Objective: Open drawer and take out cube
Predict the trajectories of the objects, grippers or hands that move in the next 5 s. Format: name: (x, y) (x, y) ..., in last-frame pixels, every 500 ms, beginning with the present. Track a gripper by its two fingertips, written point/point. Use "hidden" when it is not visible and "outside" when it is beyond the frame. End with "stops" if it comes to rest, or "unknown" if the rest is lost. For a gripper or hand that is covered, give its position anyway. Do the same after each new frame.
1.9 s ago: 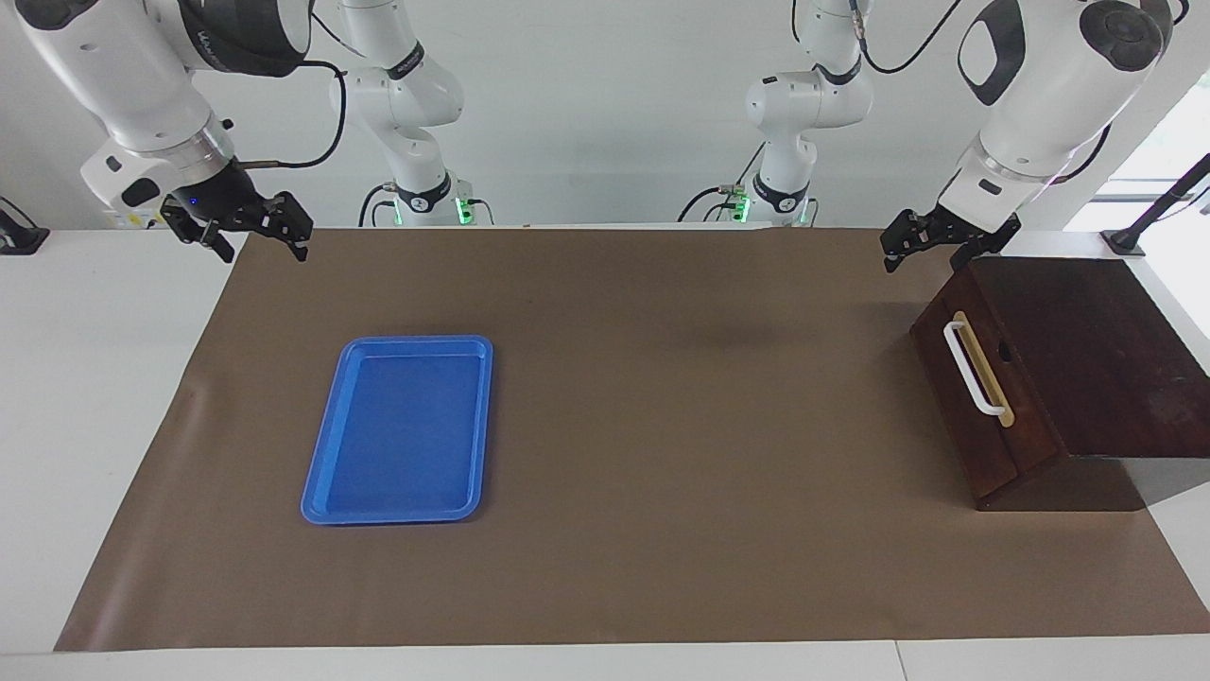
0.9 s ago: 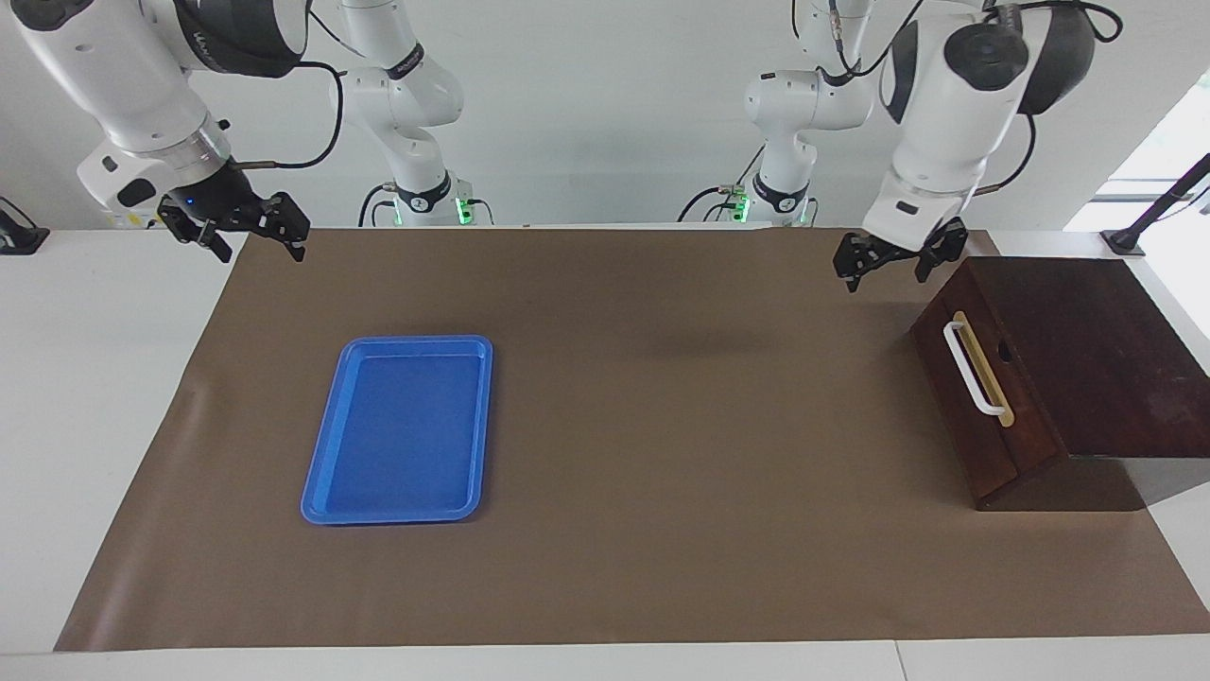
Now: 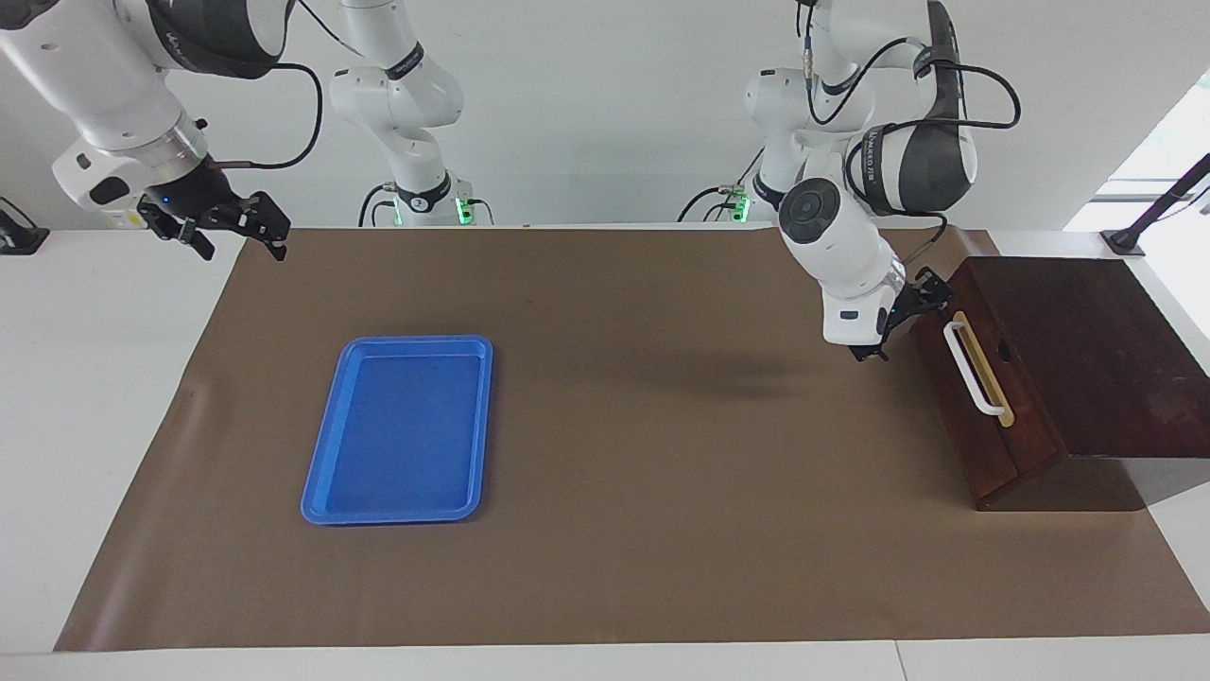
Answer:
yellow cube: hidden hidden hidden hidden hidden hidden hidden (975, 353) (951, 354) (932, 356) (932, 356)
wooden drawer with white handle: (1055, 376) (1055, 376) (1055, 376) (1055, 376) (1055, 376) (1053, 376) (1028, 378) (990, 381) (967, 383) (949, 384) (949, 384)
robot's left gripper: (896, 361)/(948, 324) (909, 384)/(959, 350) (911, 406)/(962, 376) (913, 411)/(964, 382) (937, 406)/(993, 378) (929, 409)/(985, 384) (905, 414)/(960, 390) (836, 416)/(890, 394) (815, 417)/(868, 395) (803, 415)/(856, 394) (808, 408)/(861, 385)
robot's right gripper: (212, 255)/(280, 255) (206, 249)/(268, 259) (270, 244)/(310, 279) (362, 272)/(376, 318) (439, 302)/(441, 353) (489, 318)/(485, 371) (512, 315)/(514, 364) (534, 299)/(540, 346) (522, 303)/(525, 351) stops

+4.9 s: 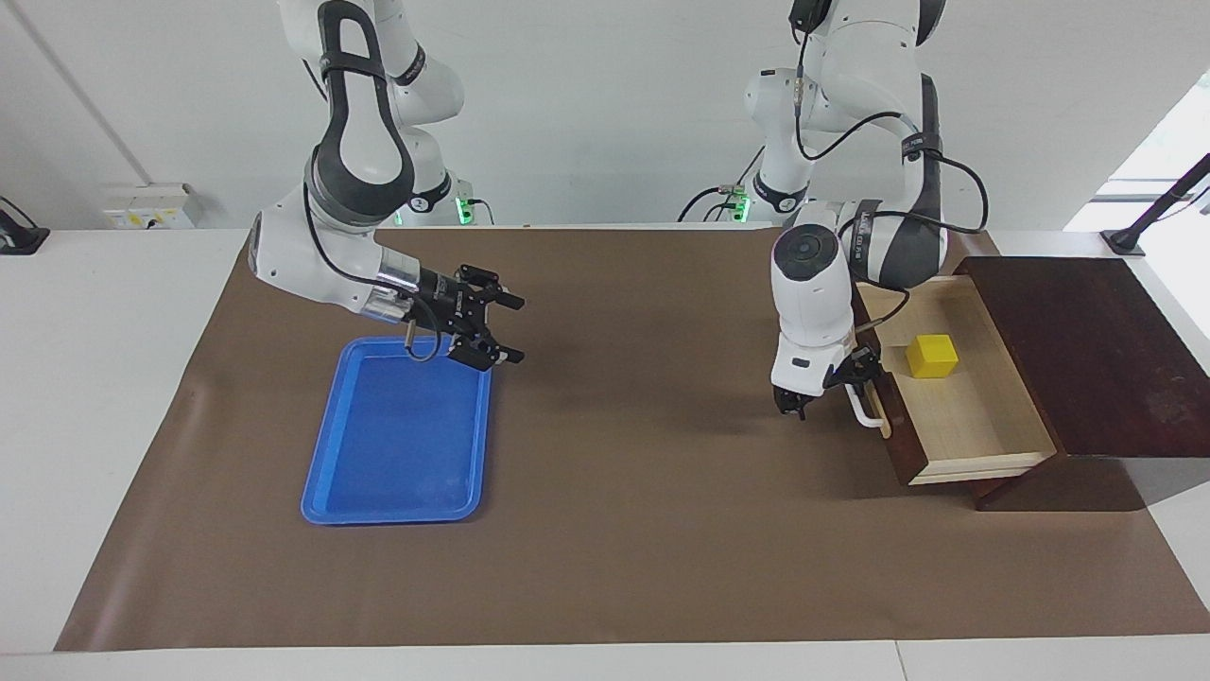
yellow cube: (932, 356) (932, 356) (932, 356) (932, 356) (932, 356) (932, 356) (932, 356) (931, 355) (932, 345) (899, 330) (751, 335)
robot's left gripper: (805, 411)/(858, 388) (829, 390)/(881, 361) (965, 356)/(988, 310) (970, 372)/(954, 321) (972, 367)/(946, 320) (970, 369)/(942, 324) (965, 370)/(938, 327) (959, 366)/(942, 341) (963, 352)/(945, 325) (878, 344)/(856, 316) (740, 335)/(723, 308)

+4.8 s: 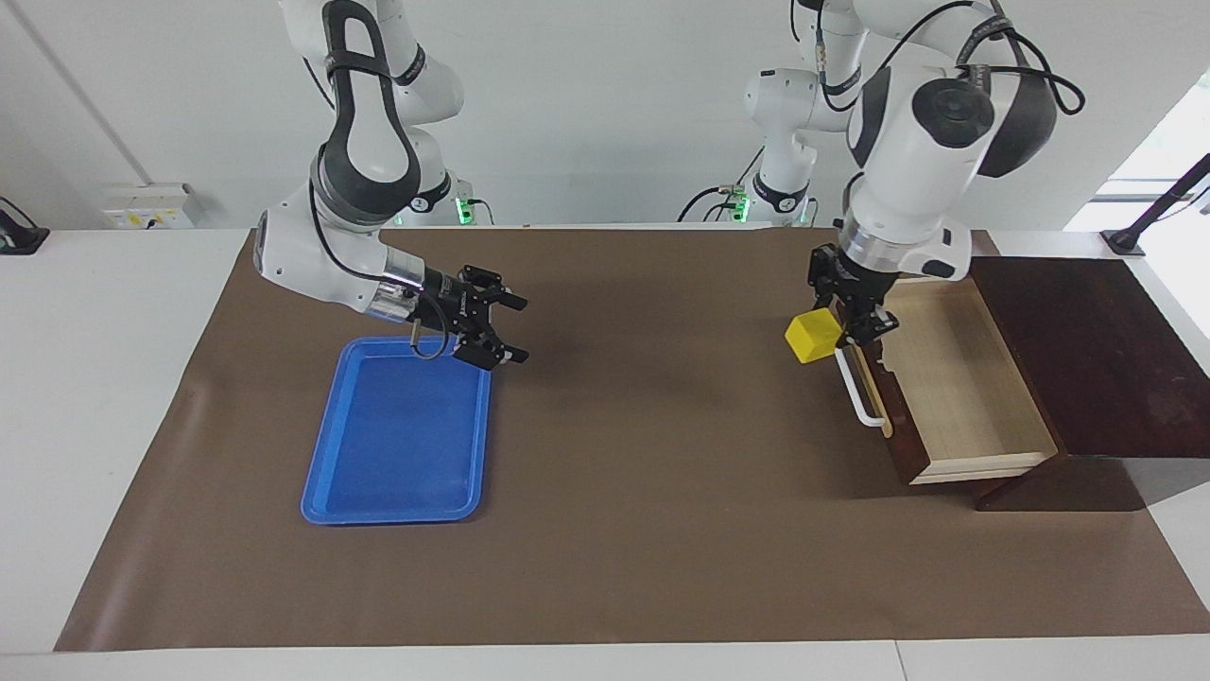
yellow cube: (813, 335) (669, 335) (648, 331) stops
robot's left gripper: (795, 336)/(775, 309) (695, 344)/(681, 318) (672, 339)/(659, 313) (675, 340)/(661, 315) stops
robot's right gripper: (528, 308)/(530, 356) (535, 311)/(543, 358) (540, 341)/(552, 389) (576, 330)/(596, 376) (605, 306)/(628, 352) (612, 304)/(635, 350) (612, 307)/(635, 353) (621, 316)/(637, 365) (635, 313)/(651, 363) (642, 322)/(654, 357) (644, 325)/(654, 354)

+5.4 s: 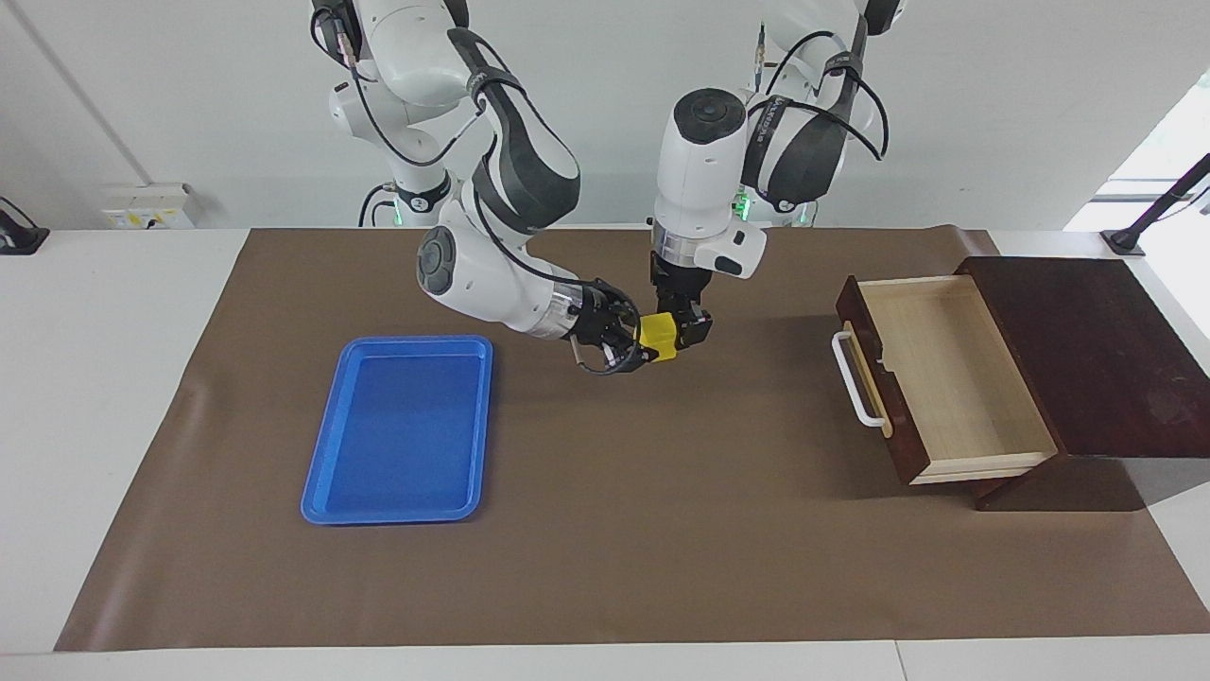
yellow cube: (656, 337) (652, 346) (571, 367) (469, 380) (439, 378) (443, 378) stops
wooden drawer with white handle: (949, 384) (949, 384) (949, 384) (949, 384) (949, 384) (951, 382) (953, 379) (954, 377) (964, 376) (981, 376) (993, 376)
robot's left gripper: (682, 346)/(665, 315) (710, 355)/(702, 306) (791, 383)/(812, 339) (791, 383)/(812, 339) (790, 384)/(816, 342) (870, 394)/(866, 344) (870, 394)/(866, 344) (870, 394)/(866, 344) (912, 396)/(894, 346) (926, 394)/(902, 345) (960, 393)/(932, 345)
robot's right gripper: (644, 326)/(654, 355) (640, 336)/(649, 365) (520, 372)/(522, 404) (412, 381)/(406, 411) (436, 366)/(435, 394) (440, 367)/(438, 394) (442, 368)/(439, 395) (450, 365)/(447, 392) (445, 356)/(440, 400) (429, 335)/(425, 380) (382, 294)/(390, 337)

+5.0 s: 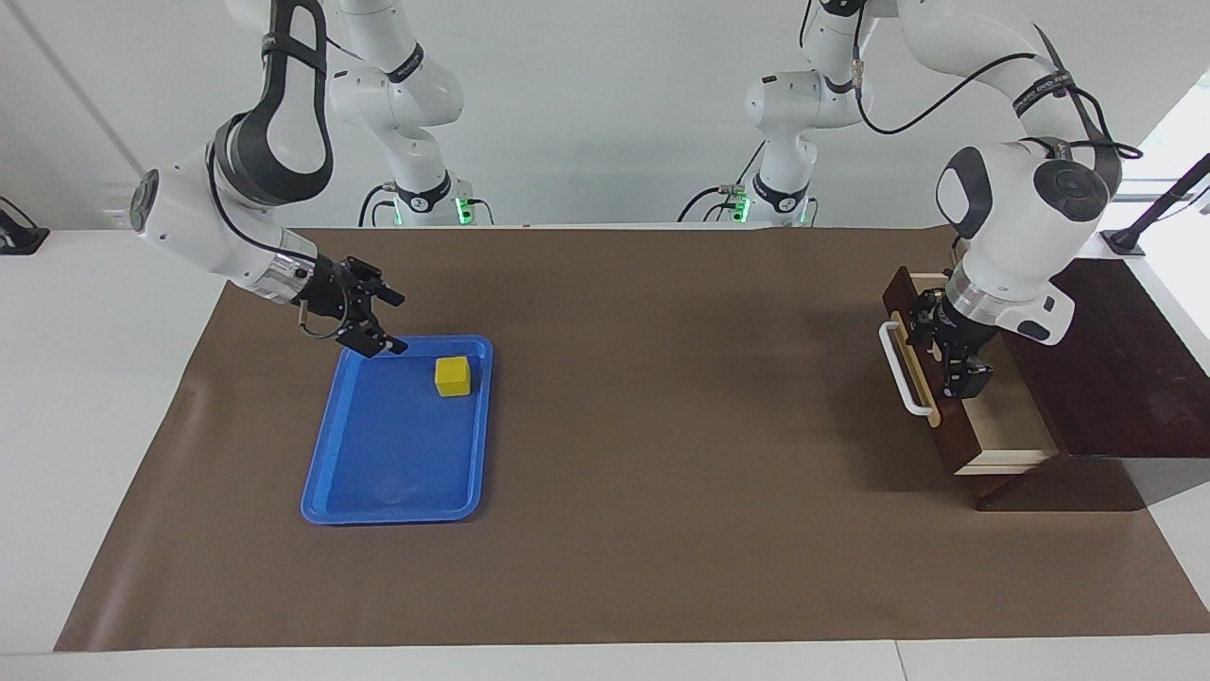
wooden drawer with white handle: (993, 376) (1035, 376) (1052, 376) stops
robot's left gripper: (960, 393)/(932, 345) (1007, 388)/(975, 340) (1013, 383)/(986, 335) (961, 323)/(971, 279) (911, 279)/(960, 260) (899, 273)/(956, 264) (902, 262)/(963, 259) stops
robot's right gripper: (382, 294)/(390, 337) (349, 255)/(380, 285) (313, 240)/(368, 249) (292, 249)/(356, 248) (279, 267)/(343, 267) (274, 274)/(336, 275) (266, 273)/(330, 274) (262, 269)/(324, 275) stops

